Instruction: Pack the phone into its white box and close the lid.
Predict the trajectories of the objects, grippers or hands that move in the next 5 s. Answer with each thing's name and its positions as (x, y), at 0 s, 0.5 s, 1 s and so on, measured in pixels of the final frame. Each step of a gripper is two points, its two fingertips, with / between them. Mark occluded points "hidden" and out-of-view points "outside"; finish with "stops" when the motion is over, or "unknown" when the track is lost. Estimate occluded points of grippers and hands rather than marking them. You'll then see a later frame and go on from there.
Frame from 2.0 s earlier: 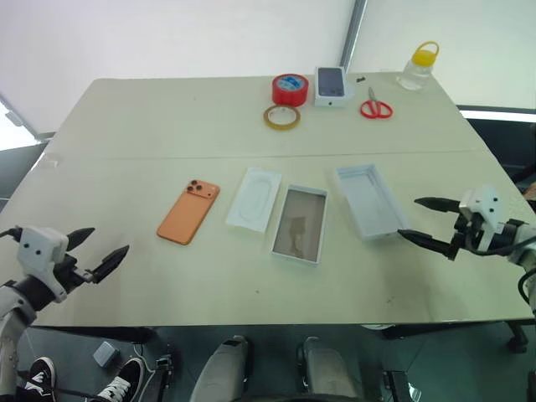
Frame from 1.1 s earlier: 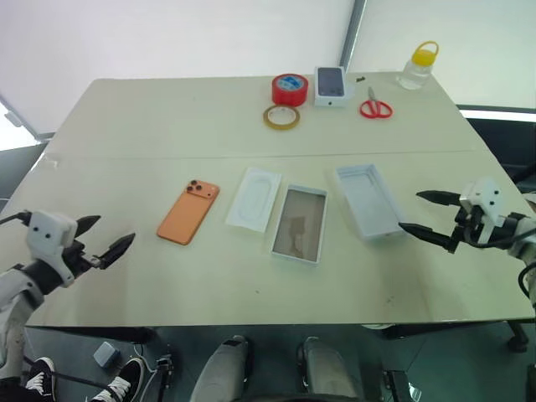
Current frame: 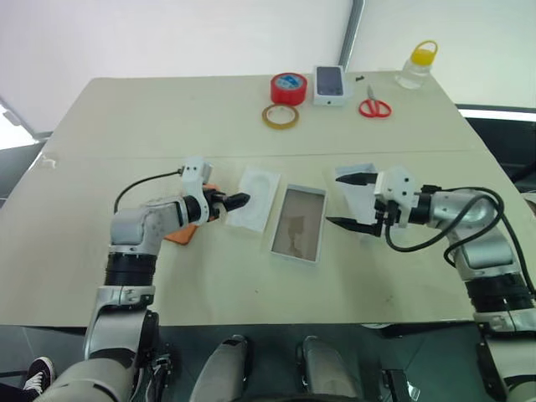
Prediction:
white insert tray: (254, 199) (260, 200) (256, 190) (248, 178) (249, 167) (257, 148) (256, 165) (271, 186) stops
white box base with brown interior: (300, 224) (300, 224) (301, 224) (302, 224) (294, 214) (274, 189) stops
left gripper: (238, 201)/(250, 197) (254, 201)/(264, 196) (243, 197)/(249, 193) (233, 185)/(237, 181) (235, 175)/(238, 170) (243, 159)/(246, 154) (243, 175)/(246, 171) (257, 188)/(261, 183) (234, 183)/(249, 179) (206, 172)/(227, 173) (188, 165)/(215, 168)
right gripper: (335, 179)/(325, 218) (333, 178)/(323, 217) (317, 186)/(308, 226) (289, 229)/(286, 268) (279, 238)/(278, 251) (265, 217)/(262, 221) (297, 197)/(294, 225) (307, 183)/(299, 209) (294, 186)/(288, 205) (277, 192)/(275, 202) (265, 195)/(265, 199)

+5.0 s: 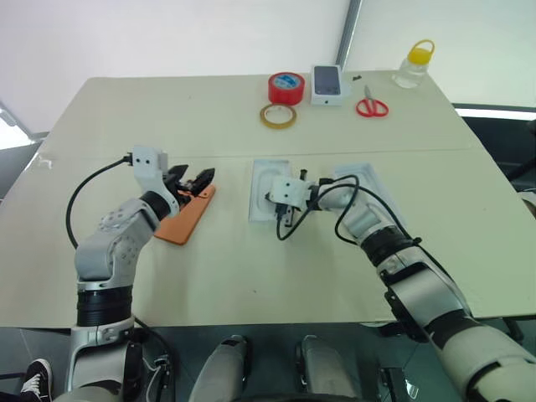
orange phone: (186, 213) (179, 214) (182, 213) (184, 214) (189, 216) (191, 217) (190, 216) (189, 215) (190, 213) (192, 209) (199, 203)
left gripper: (188, 165)/(215, 168) (173, 173)/(198, 174) (146, 220)/(153, 218) (162, 220)/(172, 216) (176, 223)/(189, 219) (183, 224)/(194, 219) (188, 223)/(199, 217) (189, 223)/(197, 218) (191, 223)/(197, 218) (194, 219)/(199, 214) (202, 212)/(206, 208)
right gripper: (265, 195)/(265, 199) (255, 174)/(255, 177) (208, 212)/(208, 215) (212, 221)/(212, 225) (211, 219)/(211, 222) (205, 223)/(205, 227) (205, 224)/(205, 228) (204, 225)/(204, 229) (206, 225)/(206, 229) (228, 216)/(227, 229) (264, 212)/(262, 235)

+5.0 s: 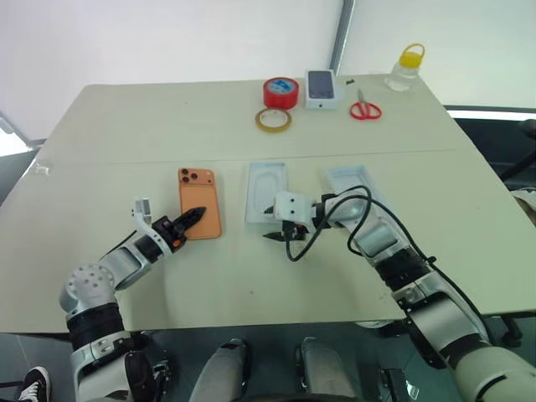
orange phone: (199, 203) (201, 200) (204, 199) (210, 198) (221, 194) (232, 190) (241, 209) (250, 212) (250, 214) (252, 214) (282, 210)
white insert tray: (267, 193) (267, 194) (266, 194) (263, 197) (256, 206) (250, 214) (250, 214) (250, 214) (250, 214) (252, 214) (282, 210)
white box base with brown interior: (267, 195) (267, 196) (266, 195) (263, 199) (256, 207) (250, 216) (250, 216) (250, 216) (250, 216) (252, 216) (282, 212)
white box lid with orange phone picture: (363, 201) (363, 201) (363, 201) (364, 201) (367, 202) (369, 203) (369, 203) (369, 203) (369, 203) (373, 204) (381, 208)
left gripper: (202, 212)/(206, 208) (204, 209)/(208, 205) (206, 208)/(211, 204) (211, 207)/(216, 203) (222, 204)/(228, 199) (234, 200)/(239, 195) (242, 218)/(247, 214) (238, 214)/(249, 206) (213, 203)/(222, 196) (221, 211)/(225, 207) (257, 209)/(260, 205)
right gripper: (264, 212)/(262, 235) (264, 218)/(263, 227) (263, 218)/(262, 226) (264, 220)/(262, 227) (267, 219)/(264, 233) (271, 219)/(266, 239) (301, 193)/(294, 211) (295, 193)/(288, 211) (291, 193)/(286, 207) (284, 210)/(283, 215) (307, 206)/(306, 209)

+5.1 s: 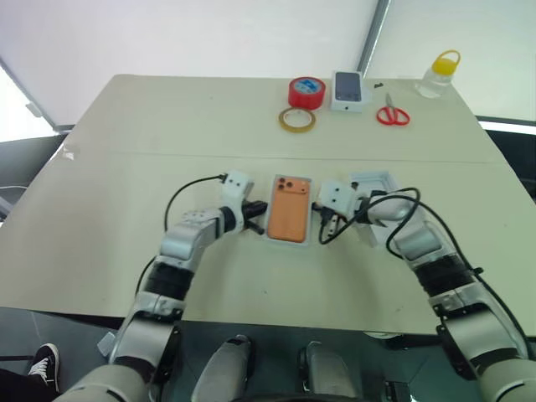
orange phone: (289, 209) (319, 208) (321, 209) (312, 207) stops
white insert tray: (289, 209) (319, 209) (321, 210) (313, 207) stops
white box base with brown interior: (289, 211) (320, 211) (321, 211) (313, 209) stops
white box lid with orange phone picture: (383, 209) (387, 209) (388, 208) (386, 202) (391, 198) (392, 198) (392, 198) (392, 197) (392, 196) (386, 187) (341, 141)
left gripper: (265, 208)/(269, 204) (295, 208)/(297, 205) (291, 206)/(294, 204) (262, 193)/(266, 192) (239, 184)/(251, 197) (227, 184)/(242, 210) (231, 189)/(246, 217) (234, 188)/(250, 217) (233, 185)/(250, 215) (233, 185)/(250, 214) (231, 178)/(250, 205)
right gripper: (313, 204)/(312, 207) (342, 203)/(341, 206) (346, 203)/(345, 205) (351, 192)/(350, 197) (364, 188)/(358, 195) (364, 192)/(358, 205) (368, 195)/(357, 211) (375, 196)/(358, 209) (373, 195)/(359, 206) (362, 189)/(356, 193) (326, 148)/(322, 152)

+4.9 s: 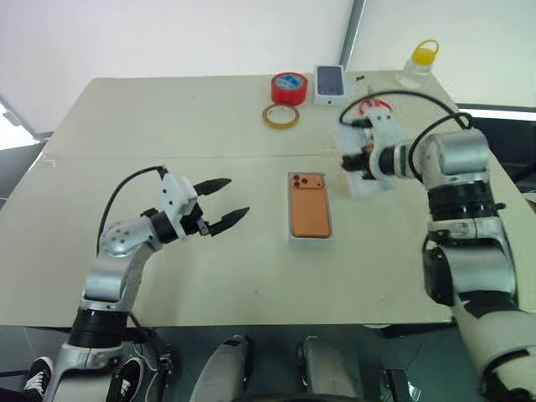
white box lid with orange phone picture: (363, 159) (308, 163) (266, 192) (270, 195) (283, 195) (297, 203) (294, 208) (295, 209) (302, 204) (312, 201) (317, 203)
left gripper: (232, 180)/(250, 208) (226, 171)/(245, 195) (219, 161)/(240, 182) (253, 187)/(257, 189) (274, 188)/(277, 189) (287, 196)/(290, 197) (254, 199)/(257, 200) (262, 208)/(265, 208) (273, 203)/(276, 204) (284, 196)/(286, 198) (289, 195)/(291, 197)
right gripper: (343, 158)/(341, 165) (296, 169)/(293, 170) (260, 195)/(256, 193) (266, 190)/(262, 187) (289, 183)/(285, 178) (339, 180)/(335, 176) (326, 182)/(324, 183) (321, 188)/(320, 191) (322, 188)/(321, 190) (335, 188)/(334, 191) (340, 193)/(339, 195)

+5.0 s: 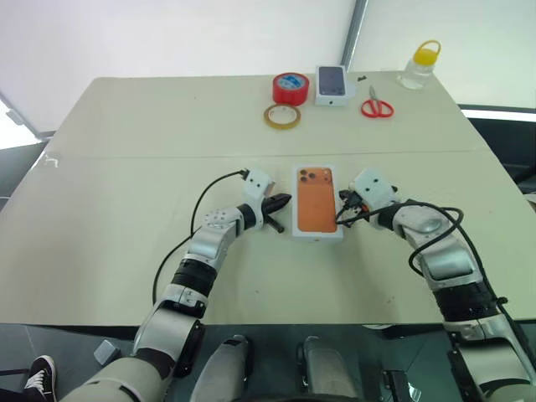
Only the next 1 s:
left gripper: (289, 195)/(291, 197) (293, 190)/(296, 191) (297, 184)/(301, 185)

